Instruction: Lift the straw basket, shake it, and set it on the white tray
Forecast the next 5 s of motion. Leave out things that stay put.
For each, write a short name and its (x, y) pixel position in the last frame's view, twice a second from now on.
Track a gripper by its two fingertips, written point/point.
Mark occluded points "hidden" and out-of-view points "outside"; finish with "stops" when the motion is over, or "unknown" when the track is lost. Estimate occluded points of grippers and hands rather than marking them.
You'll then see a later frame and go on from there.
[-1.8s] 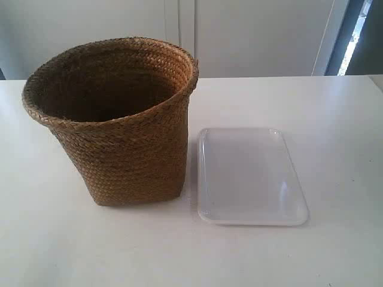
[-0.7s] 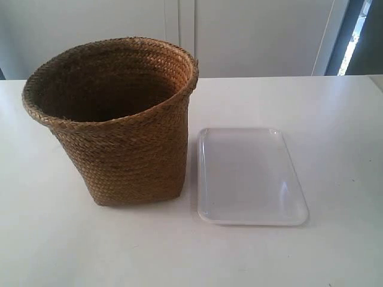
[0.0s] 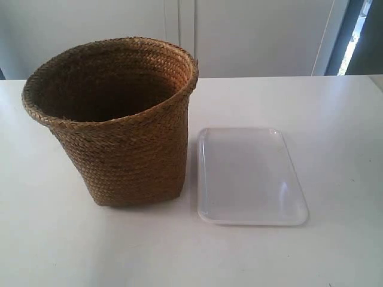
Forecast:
robot's left gripper: outside outside outside/(23, 61) (19, 80)/(49, 74) (19, 87)/(50, 81) (19, 87)/(50, 81) (20, 86)/(50, 79) (20, 85)/(50, 78) (24, 76)/(53, 69) (27, 70)/(56, 62) (28, 79)/(57, 71)
robot's right gripper: outside outside outside outside outside outside outside outside outside/(308, 3) outside/(272, 13) (198, 37)/(241, 45)

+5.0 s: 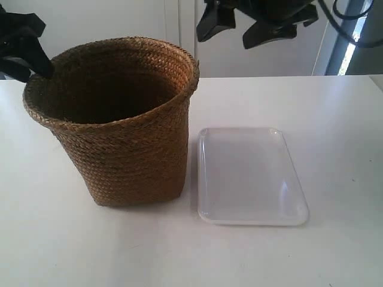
woven straw basket: (118, 118) (118, 118) (119, 118) (119, 118) (119, 118) (119, 118) (121, 115) (124, 112) (132, 95) (135, 86) (132, 88)
red cylinders: hidden hidden hidden hidden hidden hidden hidden hidden (153, 127) (153, 131) (154, 138)
robot's left gripper: (28, 79)/(57, 71) (36, 77)/(64, 67) (36, 91)/(73, 78) (40, 95)/(76, 82) (48, 103)/(82, 89) (49, 100)/(83, 87) (50, 99)/(84, 86) (62, 89)/(71, 86) (72, 74)/(81, 71) (56, 67)/(66, 65) (38, 76)/(49, 73)
robot's right gripper: (198, 37)/(241, 45) (181, 52)/(225, 56) (173, 72)/(218, 74) (178, 73)/(221, 72) (174, 74)/(217, 76) (167, 76)/(210, 82) (164, 85)/(206, 91) (176, 92)/(192, 94) (189, 58)/(208, 57) (203, 80)/(222, 75) (207, 75)/(227, 70)

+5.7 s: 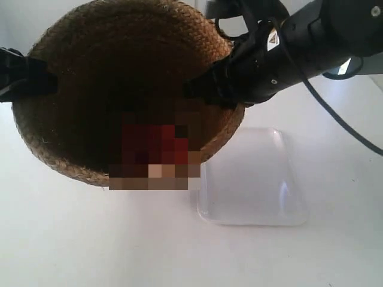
woven straw basket: (127, 91) (127, 99) (127, 92) (126, 97) (123, 101) (120, 96) (120, 78) (132, 3) (118, 80) (120, 85) (122, 90)
red cylinders: (154, 147) (149, 156) (146, 153) (145, 159) (142, 163) (139, 160) (141, 140) (162, 55) (136, 148) (141, 151) (146, 155)
robot's left gripper: (45, 79)/(55, 76) (46, 84)/(56, 82) (50, 76)/(60, 75) (42, 60)/(52, 58) (46, 74)/(56, 73) (30, 65)/(40, 63) (27, 63)/(37, 62) outside (29, 41)/(40, 39) (41, 54)/(51, 53) (50, 96)/(59, 96)
robot's right gripper: (203, 101)/(223, 96) (205, 121)/(224, 115) (205, 103)/(224, 99) (205, 112)/(224, 108) (203, 115)/(221, 110) (197, 110)/(216, 106) (196, 114)/(215, 108) outside (198, 91)/(217, 86) (202, 112)/(221, 107) (201, 143)/(218, 137)

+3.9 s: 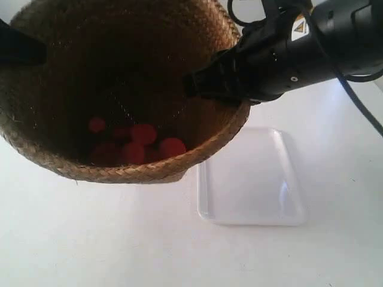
woven straw basket: (117, 79) (119, 84) (121, 89) (123, 94) (122, 93) (121, 109) (122, 59) (127, 119) (122, 98) (125, 114) (125, 52)
red cylinders: (135, 147) (140, 150) (145, 154) (150, 157) (150, 157) (152, 170) (166, 120) (150, 175) (141, 164) (142, 178) (153, 123)
robot's left gripper: (33, 48)/(43, 47) (38, 51)/(48, 50) (49, 89)/(59, 89) (39, 58)/(49, 57) (39, 66)/(49, 65) (40, 78)/(50, 77) (47, 80)/(57, 79) (43, 89)/(52, 88) (33, 68)/(43, 67) (49, 87)/(58, 87) outside
robot's right gripper: (198, 95)/(217, 90) (200, 105)/(219, 99) (201, 138)/(219, 133) (199, 100)/(218, 96) (200, 114)/(218, 109) (197, 120)/(215, 115) (197, 124)/(215, 119) (206, 127)/(224, 123) (202, 122)/(220, 117) (200, 137)/(218, 132) (218, 5)/(242, 4)

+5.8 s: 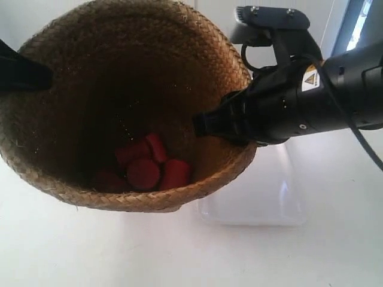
woven straw basket: (126, 105) (132, 126) (144, 132) (180, 88) (236, 91) (247, 98) (256, 103) (256, 105) (257, 107) stops
red cylinders: (145, 169) (149, 180) (158, 177) (189, 130) (226, 130) hidden hidden hidden hidden hidden hidden
robot's left gripper: (39, 73)/(48, 72) (64, 104)/(73, 102) (67, 111)/(76, 110) (101, 67)/(109, 63) (177, 68)/(185, 64) (193, 77)/(202, 73) (190, 84)/(198, 81) (191, 89)/(199, 86) (191, 89)/(199, 86) (183, 95)/(208, 89) (181, 96)/(210, 90)
robot's right gripper: (207, 128)/(225, 124) (206, 157)/(223, 152) (218, 144)/(235, 141) (248, 80)/(266, 76) (300, 70)/(318, 65) (317, 78)/(335, 75) (309, 87)/(326, 84) (311, 99)/(327, 96) (314, 100)/(331, 96) (311, 100)/(340, 93) (298, 97)/(343, 88)

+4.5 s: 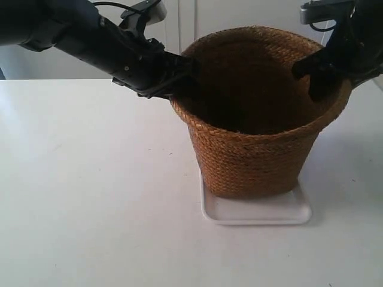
robot's left gripper: (184, 95)/(207, 89) (182, 95)/(209, 90) (182, 92)/(216, 85) (183, 91)/(217, 85) (181, 79)/(216, 72) (180, 54)/(217, 45) (162, 16)/(202, 7) outside outside (24, 55)/(27, 56) (41, 96)/(44, 97)
robot's right gripper: (312, 100)/(339, 94) (298, 98)/(342, 89) (303, 75)/(355, 65) (305, 72)/(358, 61) (304, 71)/(357, 61) (304, 67)/(358, 57) (330, 20)/outside outside outside outside outside

